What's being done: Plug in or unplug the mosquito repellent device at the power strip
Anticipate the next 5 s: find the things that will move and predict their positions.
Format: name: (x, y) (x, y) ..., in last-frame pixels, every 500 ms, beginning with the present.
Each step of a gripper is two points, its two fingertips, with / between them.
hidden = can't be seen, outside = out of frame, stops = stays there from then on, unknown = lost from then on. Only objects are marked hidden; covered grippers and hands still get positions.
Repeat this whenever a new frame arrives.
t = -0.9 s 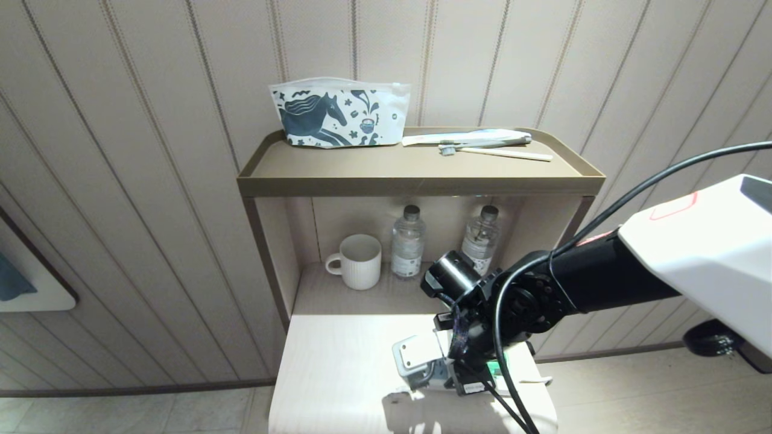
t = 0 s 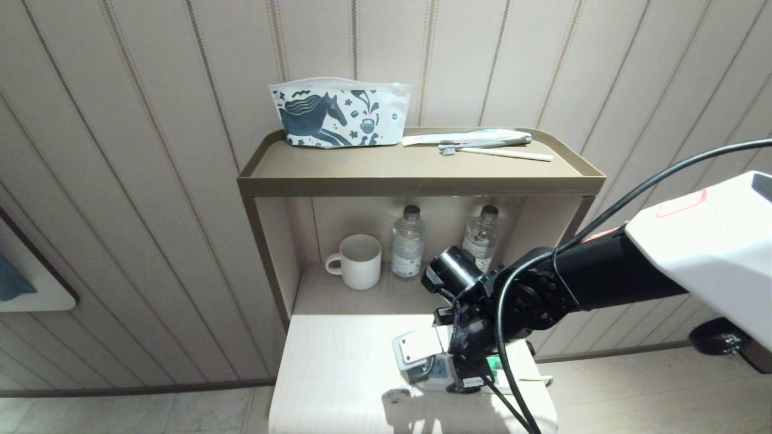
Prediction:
robot's right gripper: (451, 390)/(433, 335) (439, 368)/(423, 301) (448, 327)/(441, 247) (506, 177)/(554, 75) (724, 55)/outside (729, 297)/(733, 297) outside outside outside outside outside

